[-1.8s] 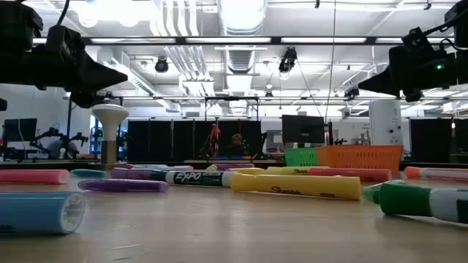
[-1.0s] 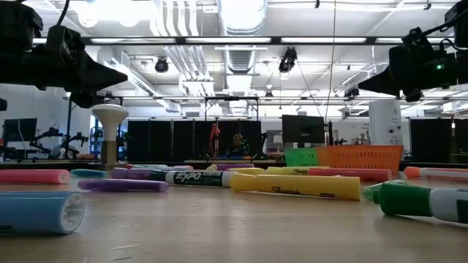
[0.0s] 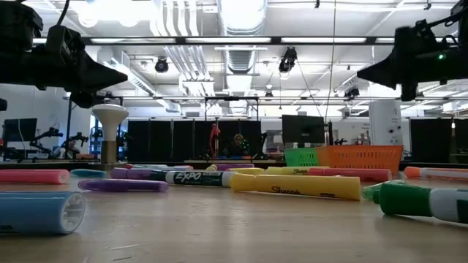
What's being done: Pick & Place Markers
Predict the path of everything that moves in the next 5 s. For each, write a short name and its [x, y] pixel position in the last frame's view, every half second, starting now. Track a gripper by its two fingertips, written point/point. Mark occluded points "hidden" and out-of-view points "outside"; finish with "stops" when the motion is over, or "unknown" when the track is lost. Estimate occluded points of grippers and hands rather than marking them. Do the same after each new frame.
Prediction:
robot's right gripper: [357, 73]/[357, 73] [362, 24]/[362, 24] [341, 36]/[341, 36] [295, 98]/[295, 98] [286, 140]/[286, 140] [282, 129]/[282, 129] [278, 119]/[278, 119] [282, 122]/[282, 122] [317, 140]/[325, 143] [336, 168]/[345, 168] [346, 182]/[352, 181]

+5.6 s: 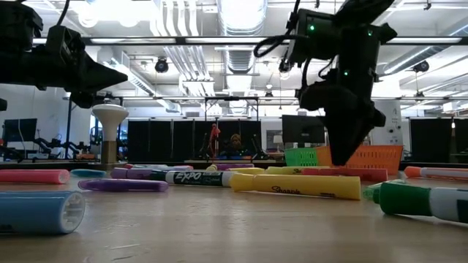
red highlighter: [344, 175] [344, 175] [328, 143] [340, 145] [352, 147] hidden hidden hidden hidden hidden hidden
robot's left gripper: [126, 87]/[126, 87] [126, 87]/[126, 87] [126, 87]/[126, 87] [126, 87]/[126, 87] [126, 87]/[126, 87] [126, 87]/[126, 87] [126, 87]/[126, 87] [128, 74]/[128, 74] [134, 58]/[134, 58] [140, 89]/[141, 89] [146, 86]/[146, 85]
robot's right gripper: [337, 166]/[341, 166] [343, 183]/[352, 182] [327, 142]/[329, 143] [344, 115]/[346, 115] [352, 148]/[350, 147] [357, 163]/[354, 162] [342, 131]/[341, 132] [304, 113]/[304, 113] [292, 101]/[292, 101] [283, 91]/[283, 91] [284, 92]/[284, 92]

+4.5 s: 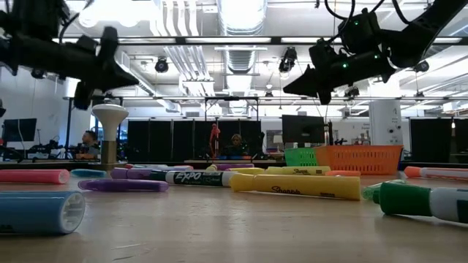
robot's left gripper: [140, 89]/[141, 89] [146, 86]/[146, 85] [166, 73]/[166, 73] [182, 99]/[182, 99] [170, 143]/[170, 142] [165, 168]/[164, 168] [162, 173]/[161, 173] [165, 168]/[165, 168] [166, 167]/[168, 166] [166, 167]/[169, 166] [160, 176]/[162, 177]

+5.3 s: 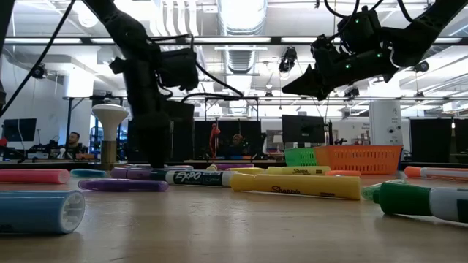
teal highlighter: [157, 170] [179, 135] [215, 113] [221, 107] [220, 107] [220, 106] [220, 106] [245, 104] [303, 107] [340, 126] hidden
robot's left gripper: [158, 174]/[158, 174] [186, 134]/[187, 133] [218, 115]/[219, 114] [223, 110]/[223, 109] [223, 110]/[223, 108] [223, 108]/[224, 107] [224, 108]/[224, 106] [225, 102]/[227, 96] [227, 103]/[229, 96] [223, 92]/[224, 83] [214, 88]/[215, 79]
robot's right gripper: [282, 91]/[282, 91] [289, 90]/[289, 90] [273, 75]/[271, 85] [245, 86]/[244, 95] [243, 91]/[243, 95] [247, 94]/[246, 102] [243, 91]/[243, 95] [253, 85]/[253, 88] [331, 92]/[330, 94] [353, 106]/[354, 107] [354, 126]/[355, 128]

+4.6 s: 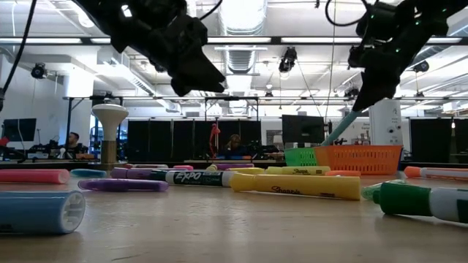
slim orange highlighter: [342, 174] [342, 174] [342, 174] [342, 174] [342, 174] [342, 174] [341, 174] [340, 174] [338, 174] [335, 150] [331, 110]
robot's left gripper: [221, 90]/[222, 81] [214, 89]/[215, 79] [214, 90]/[215, 81] [208, 83]/[208, 81] [203, 78]/[203, 78] [197, 89]/[197, 89] [193, 96]/[193, 96] [193, 97]/[193, 97] [193, 97]/[193, 97] [193, 97]/[193, 97] [194, 89]/[194, 89]
robot's right gripper: [354, 111]/[355, 112] [354, 128]/[356, 130] [356, 117]/[359, 120] [341, 100]/[341, 100] [328, 87]/[328, 92] [333, 133]/[328, 136] [338, 164]/[331, 164] [340, 174]/[334, 174] [331, 175]/[328, 175] [327, 167]/[324, 167] [322, 95]/[320, 97]

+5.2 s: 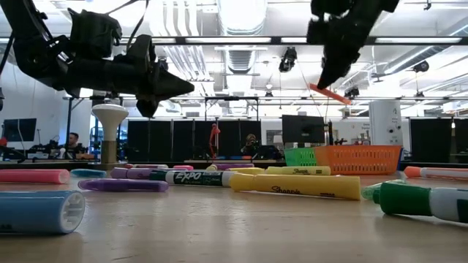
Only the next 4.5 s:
slim blue highlighter: [88, 173] [88, 173] [88, 173] [88, 173] [88, 173] [88, 173] [88, 173] [88, 173] [101, 164] [158, 134]
robot's left gripper: [194, 88]/[194, 88] [194, 88]/[194, 88] [194, 97]/[194, 97] [206, 102]/[208, 98] [186, 122]/[187, 120] [111, 152]/[109, 152] [107, 163]/[103, 165] [96, 179]/[91, 180] [120, 162]/[119, 162] [171, 131]/[170, 132]
robot's right gripper: [321, 91]/[321, 92] [356, 136]/[359, 136] [358, 156]/[360, 155] [349, 135]/[355, 134] [326, 113]/[328, 114] [323, 99]/[324, 100] [320, 97]/[321, 98] [320, 96]/[321, 97] [323, 101]/[324, 102] [324, 105]/[326, 107]

